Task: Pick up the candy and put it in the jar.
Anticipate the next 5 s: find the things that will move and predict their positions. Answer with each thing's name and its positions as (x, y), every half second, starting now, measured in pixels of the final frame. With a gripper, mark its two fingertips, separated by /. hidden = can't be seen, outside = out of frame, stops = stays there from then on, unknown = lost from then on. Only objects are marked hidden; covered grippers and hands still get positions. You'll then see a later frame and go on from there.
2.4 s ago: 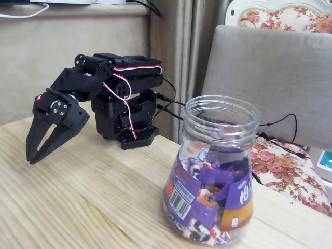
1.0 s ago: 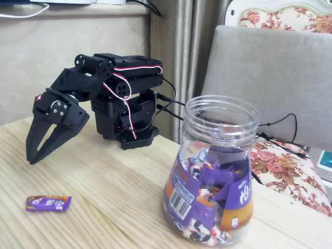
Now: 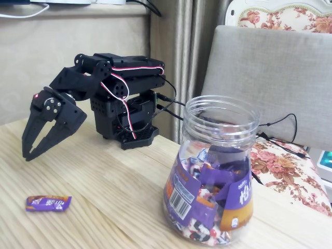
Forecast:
purple and orange wrapped candy: (48, 203) (48, 203) (48, 203) (48, 203) (48, 203) (48, 203) (48, 203) (48, 203) (50, 201) (54, 189) (57, 174)
black robot gripper: (24, 157)/(27, 160) (38, 161)/(48, 166) (0, 27)/(31, 59) (12, 113)/(49, 118) (40, 175)/(72, 162) (39, 192)/(73, 181) (33, 194)/(68, 184) (39, 202)/(72, 192) (36, 213)/(67, 201) (41, 202)/(66, 191) (48, 185)/(66, 177)

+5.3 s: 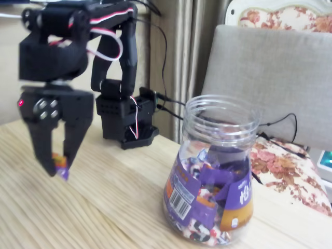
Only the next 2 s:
purple and orange wrapped candy: (59, 165) (123, 104) (183, 77) (214, 84) (211, 137)
black robot gripper: (52, 175)/(66, 169) (121, 116)/(129, 110) (187, 89)/(188, 89) (222, 93)/(218, 92) (221, 106)/(215, 99)

